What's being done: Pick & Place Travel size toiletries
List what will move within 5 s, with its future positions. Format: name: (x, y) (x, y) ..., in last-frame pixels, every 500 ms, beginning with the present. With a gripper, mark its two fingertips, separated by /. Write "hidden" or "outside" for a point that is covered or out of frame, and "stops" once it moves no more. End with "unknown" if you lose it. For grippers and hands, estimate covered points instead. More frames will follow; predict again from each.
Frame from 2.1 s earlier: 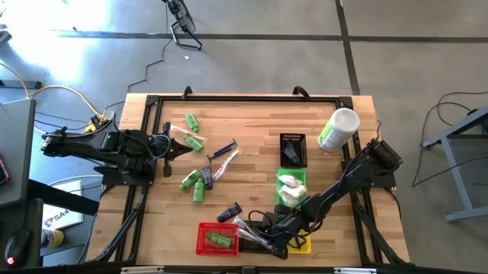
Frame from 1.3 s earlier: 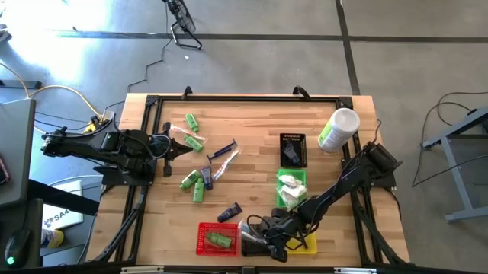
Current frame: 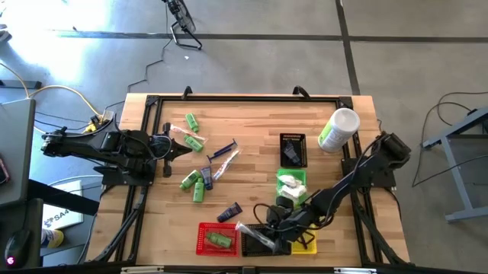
robot's left gripper: (193, 150)/(193, 150) (193, 150)/(193, 150) (193, 150)/(193, 150) (192, 150)/(192, 150) (192, 150)/(192, 150) (191, 151)/(191, 151) (192, 151)/(192, 151) (194, 138)/(194, 138) (198, 142)/(198, 142) stops
robot's right gripper: (268, 234)/(268, 229) (277, 224)/(277, 224) (286, 205)/(286, 205) (281, 195)/(281, 195) (275, 187)/(275, 187) (270, 174)/(270, 174) (264, 151)/(264, 151) (262, 146)/(262, 146) stops

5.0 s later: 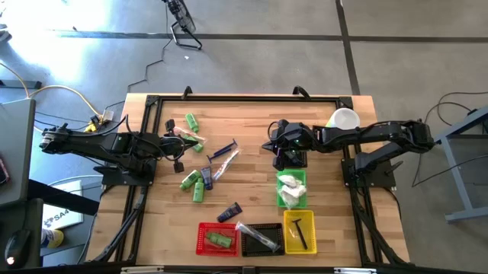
robot's left gripper: (198, 142)/(198, 142) (198, 142)/(198, 142) (198, 142)/(198, 142) (198, 142)/(198, 142) (200, 147)/(200, 147) (200, 147)/(200, 147) (200, 147)/(200, 147) (200, 149)/(200, 150) (201, 147)/(203, 157) (193, 155)/(195, 165) (188, 160)/(191, 170)

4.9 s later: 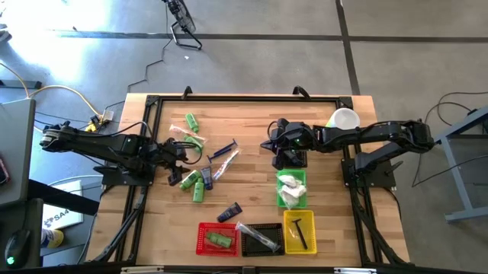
robot's left gripper: (188, 160)/(190, 170) (188, 160)/(190, 170) (188, 160)/(190, 170) (186, 162)/(190, 172) (184, 170)/(187, 179) (187, 174)/(190, 183) (187, 173)/(191, 182) (188, 173)/(192, 182) (190, 174)/(196, 181) (187, 178)/(192, 186) (187, 178)/(191, 186)
robot's right gripper: (261, 145)/(261, 145) (277, 145)/(277, 145) (282, 145)/(282, 145) (287, 135)/(287, 135) stops

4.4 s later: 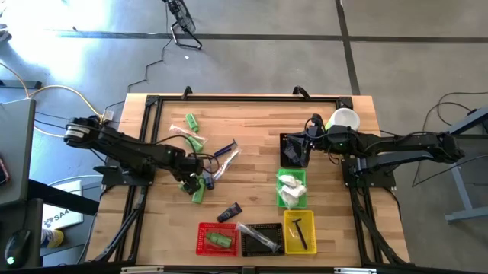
small green bottle: (190, 181) (190, 181) (190, 181) (191, 180) (194, 178) (203, 181) (214, 196) (218, 218) (220, 233) (222, 232) (223, 231)
robot's left gripper: (188, 178)/(193, 186) (187, 178)/(191, 186) (187, 179)/(190, 186) (187, 178)/(191, 185) (191, 176)/(193, 184) (204, 176)/(205, 185) (214, 199)/(212, 208) (219, 218)/(217, 227) (219, 231)/(217, 240) (221, 227)/(219, 238) (213, 212)/(213, 218)

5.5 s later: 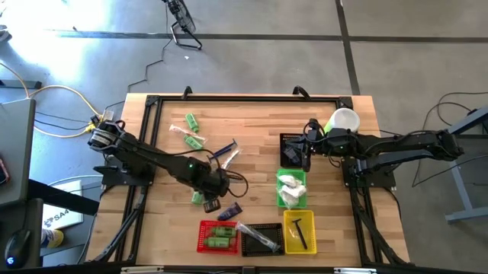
robot's left gripper: (215, 189)/(216, 193) (207, 182)/(209, 186) (195, 168)/(197, 172) (206, 158)/(206, 158) (215, 150)/(215, 150) (216, 151)/(216, 151) (215, 149)/(216, 150) (212, 140)/(216, 148) (211, 139)/(215, 149) (208, 147)/(213, 155) (206, 148)/(211, 157)

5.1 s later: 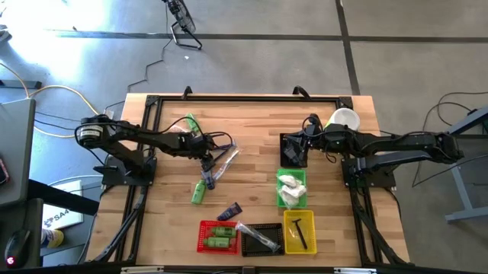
blue disposable razor: (221, 151) (221, 151) (221, 151) (221, 151) (221, 151) (221, 151) (220, 151) (220, 151) (223, 151) (228, 149) (234, 147)
robot's left gripper: (206, 148)/(211, 157) (211, 146)/(217, 153) (211, 153)/(218, 160) (211, 153)/(218, 160) (212, 155)/(219, 162) (213, 156)/(218, 162) (214, 157)/(217, 161) (215, 158)/(216, 160) (214, 158)/(215, 160) (221, 149)/(222, 151) (236, 143)/(237, 145)

